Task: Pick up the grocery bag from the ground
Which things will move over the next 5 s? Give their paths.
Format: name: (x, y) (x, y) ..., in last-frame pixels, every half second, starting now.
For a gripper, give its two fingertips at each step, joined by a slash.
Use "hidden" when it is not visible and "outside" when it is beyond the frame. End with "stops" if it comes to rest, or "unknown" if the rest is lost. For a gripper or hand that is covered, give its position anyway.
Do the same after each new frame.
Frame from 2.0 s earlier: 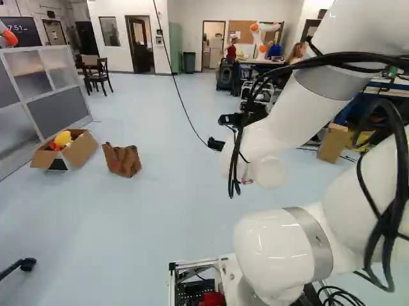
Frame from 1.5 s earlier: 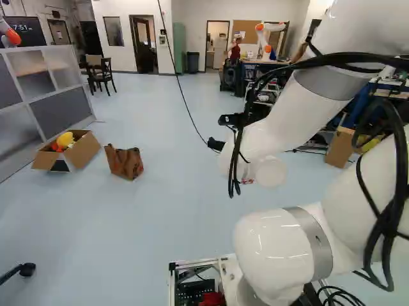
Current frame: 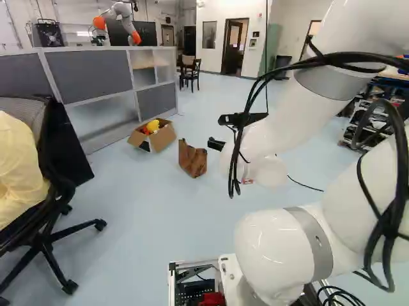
brown paper grocery bag: (192, 159) (197, 167) (201, 176) (205, 187) (208, 194) stops
robot gripper: (210, 142)/(251, 140) (210, 142)/(251, 140) (210, 142)/(251, 140) (210, 142)/(251, 140) (208, 138)/(247, 137) (205, 136)/(240, 135) (202, 139)/(232, 138) (200, 143)/(228, 142) (198, 148)/(225, 146) (197, 154)/(222, 152) (196, 158)/(220, 157)

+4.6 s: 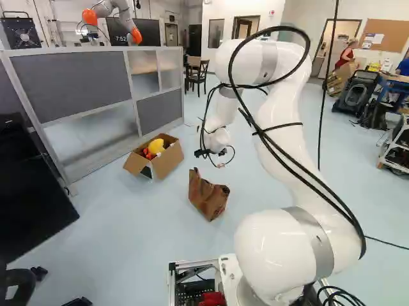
robot gripper: (197, 155)/(222, 153) (196, 159)/(219, 157) (196, 163)/(219, 161) (197, 170)/(217, 167) (198, 176)/(216, 172) (200, 183)/(216, 177) (201, 188)/(216, 182) (201, 192)/(216, 186) (202, 193)/(215, 188) (205, 190)/(209, 189) (206, 187)/(208, 186)

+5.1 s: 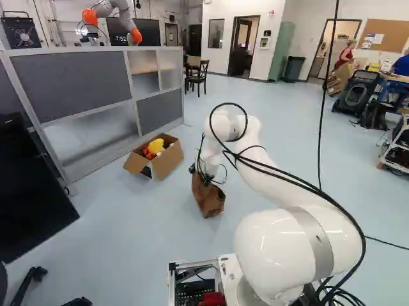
brown paper grocery bag: (208, 194) (211, 193) (212, 191) (212, 188) (213, 187) (214, 185) (215, 184) (217, 184) (219, 183) (221, 182) (222, 181)
robot gripper: (206, 186)/(208, 185) (208, 184)/(210, 183) (208, 181)/(211, 181) (209, 179)/(212, 178) (210, 178)/(212, 177) (211, 177)/(214, 176) (212, 175)/(215, 175) (213, 174)/(216, 174) (215, 173)/(217, 173) (217, 173)/(220, 172) (219, 171)/(221, 170)

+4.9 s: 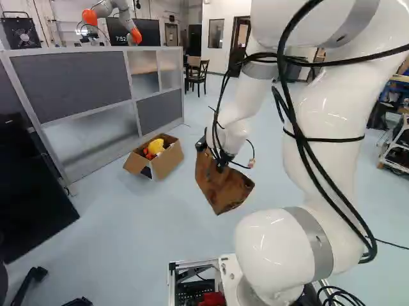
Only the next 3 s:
brown paper grocery bag: (222, 181) (223, 178) (223, 174) (222, 170) (222, 156) (222, 147) (222, 139)
robot gripper: (219, 171)/(221, 171) (220, 170)/(222, 169) (222, 166)/(224, 165) (224, 163)/(226, 162) (226, 149)/(229, 148) (229, 141)/(231, 140) (231, 138)/(233, 137)

